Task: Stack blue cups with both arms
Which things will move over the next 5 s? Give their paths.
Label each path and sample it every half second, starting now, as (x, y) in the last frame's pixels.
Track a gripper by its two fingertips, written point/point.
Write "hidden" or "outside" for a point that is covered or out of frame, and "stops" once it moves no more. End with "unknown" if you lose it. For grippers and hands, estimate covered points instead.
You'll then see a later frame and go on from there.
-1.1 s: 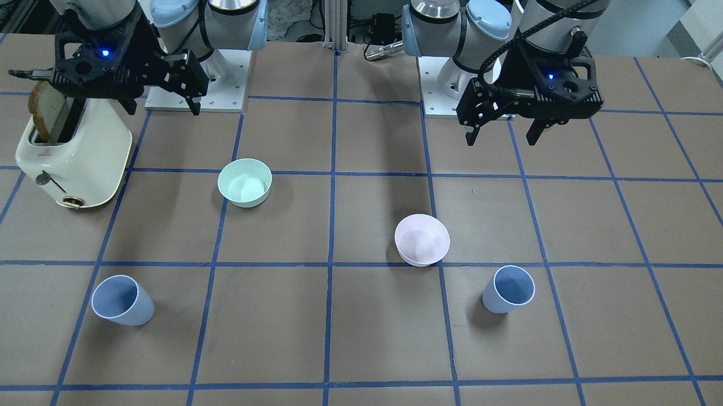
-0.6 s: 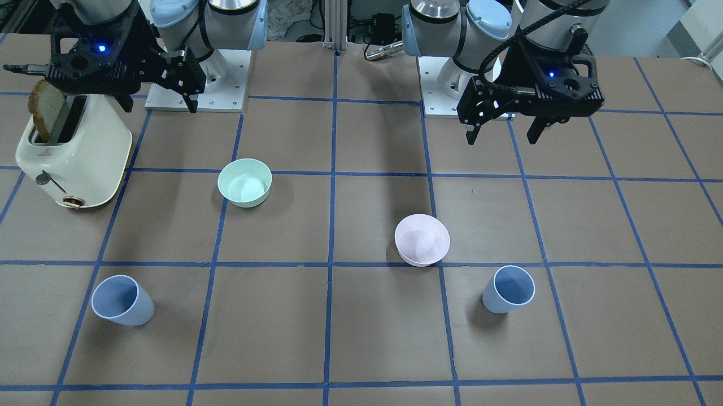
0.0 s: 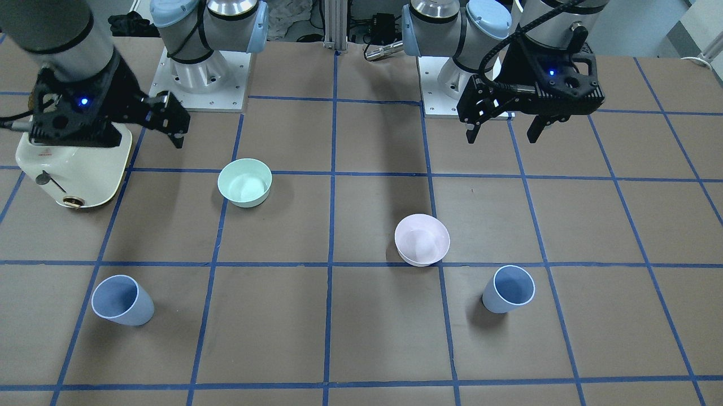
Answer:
blue cup: (122, 300) (122, 300) (122, 300) (122, 300) (122, 299) (119, 284) (115, 269) (112, 255) (117, 248) (123, 242) (125, 240)
blue cup: (508, 289) (508, 289) (508, 289) (508, 289) (508, 289) hidden hidden hidden hidden (331, 196) (329, 197)
robot's left gripper: (532, 134)/(474, 136) (533, 135)/(475, 137) (538, 188)/(482, 190) (532, 269)/(484, 269) (523, 284)/(486, 284) (505, 286)/(501, 286) (484, 303)/(482, 304) (379, 271)/(376, 271) (317, 206)/(315, 207) (324, 186)/(322, 187) (325, 193)/(323, 194)
robot's right gripper: (175, 141)/(116, 139) (112, 232)/(52, 236) (96, 302)/(34, 313) (102, 300)/(46, 311) (115, 290)/(66, 300) (109, 295)/(86, 299) (93, 293)/(91, 294) (83, 258)/(80, 258) (88, 237)/(86, 238) (93, 240)/(91, 240) (95, 241)/(92, 241)

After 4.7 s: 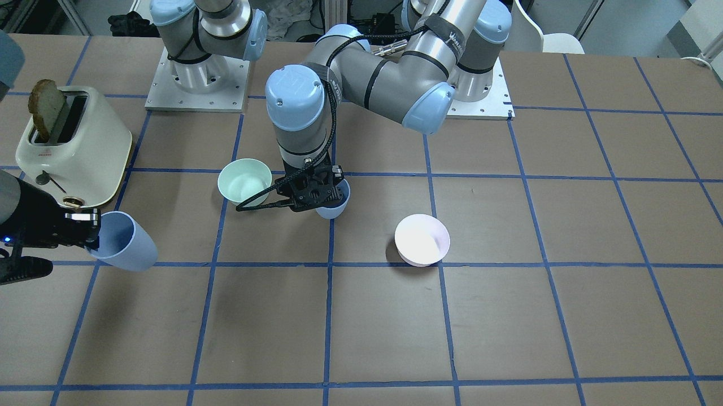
blue cup: (124, 240) (125, 240) (125, 239) (165, 219) (231, 194) (308, 174) (317, 176) (322, 179) (322, 181) stops
robot's left gripper: (324, 189)/(322, 189) (325, 194)/(323, 194) (343, 195)/(318, 202) (406, 195)/(359, 206) (465, 156)/(409, 160) (504, 148)/(445, 152) (518, 142)/(458, 147) stops
robot's right gripper: (94, 240)/(91, 241) (95, 241)/(93, 241) (95, 238)/(92, 239) (139, 217)/(137, 218) (232, 176)/(229, 176) (283, 166)/(281, 167) (294, 167)/(292, 168) (295, 166)/(293, 167) (295, 168)/(292, 168) (305, 165)/(277, 170) (287, 172)/(236, 178)

